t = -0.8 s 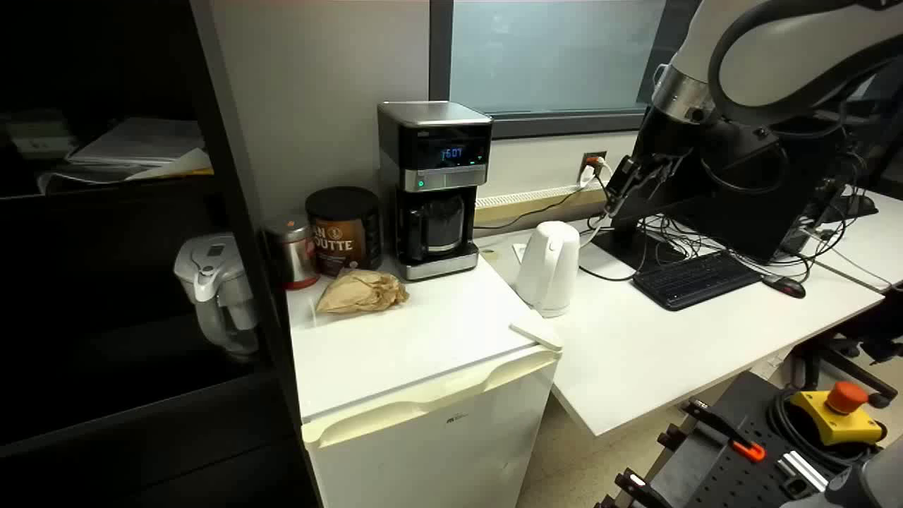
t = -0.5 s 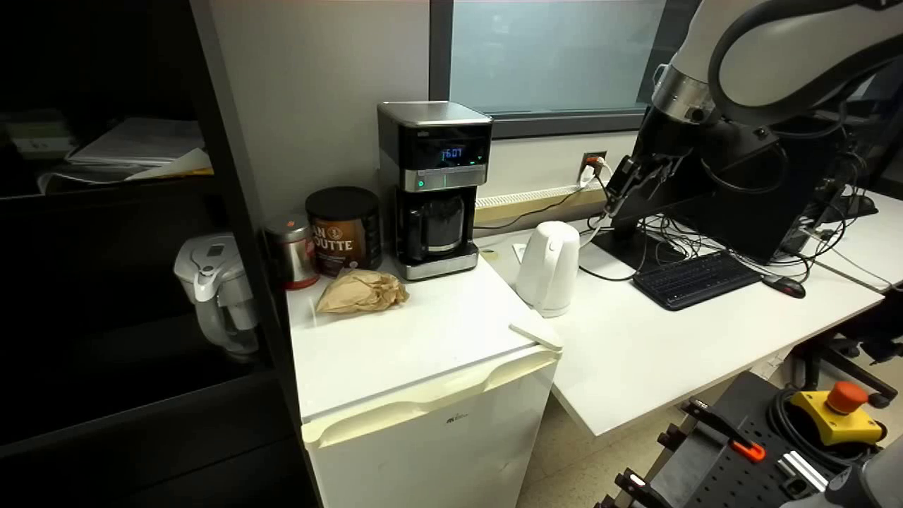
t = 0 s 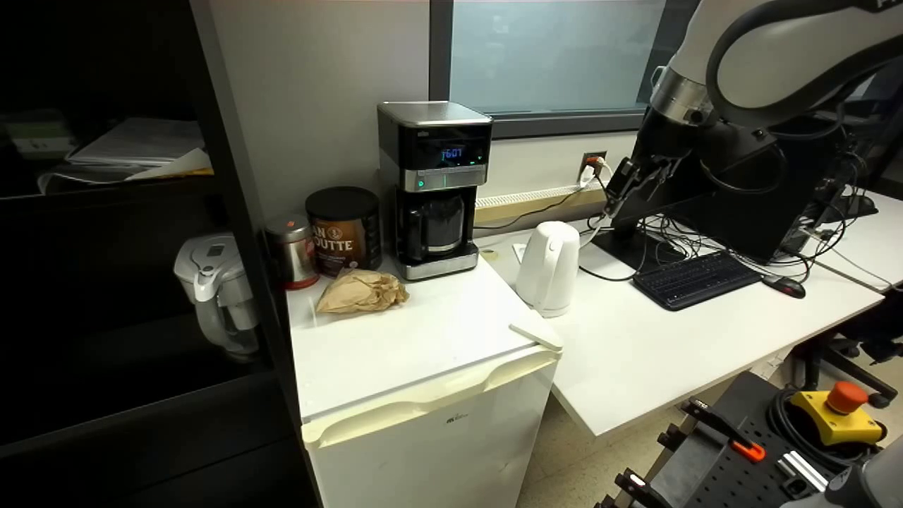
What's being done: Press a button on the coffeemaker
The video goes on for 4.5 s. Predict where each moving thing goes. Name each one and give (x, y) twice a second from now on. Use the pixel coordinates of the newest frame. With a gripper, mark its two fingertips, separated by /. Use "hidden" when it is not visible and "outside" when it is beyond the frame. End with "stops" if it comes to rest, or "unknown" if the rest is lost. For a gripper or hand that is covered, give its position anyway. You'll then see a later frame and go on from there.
gripper: (640, 197)/(609, 213) (604, 205)/(585, 227) (562, 203)/(559, 219) (528, 191)/(528, 192) (507, 179)/(507, 179) (490, 176)/(490, 177) (479, 171)/(479, 172) (473, 174)/(473, 174) (472, 179)/(472, 180) (471, 209)/(472, 209)

